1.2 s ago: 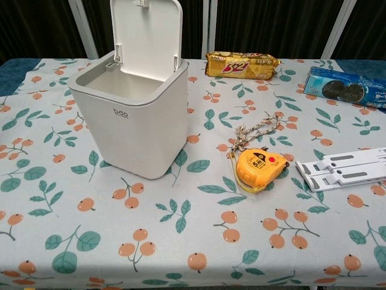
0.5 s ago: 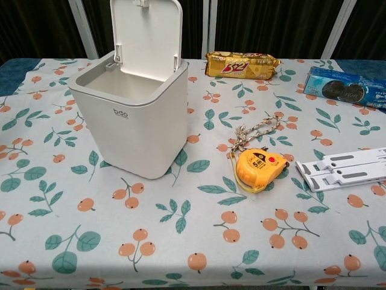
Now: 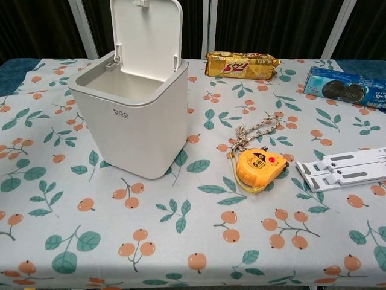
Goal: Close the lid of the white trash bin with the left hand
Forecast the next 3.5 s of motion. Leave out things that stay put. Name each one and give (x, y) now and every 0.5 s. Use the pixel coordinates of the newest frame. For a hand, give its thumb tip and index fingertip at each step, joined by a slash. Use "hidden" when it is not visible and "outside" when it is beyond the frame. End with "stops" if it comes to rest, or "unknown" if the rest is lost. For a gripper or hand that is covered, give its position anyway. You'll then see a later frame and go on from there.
white trash bin lid: (147, 35) (147, 35) (143, 36) (132, 46) (126, 65) (127, 73) stops
left robot hand: outside outside (102, 11)/(132, 0) (70, 40)/(113, 20) (43, 75)/(96, 59) (51, 97)/(102, 78) (60, 108)/(109, 85) outside

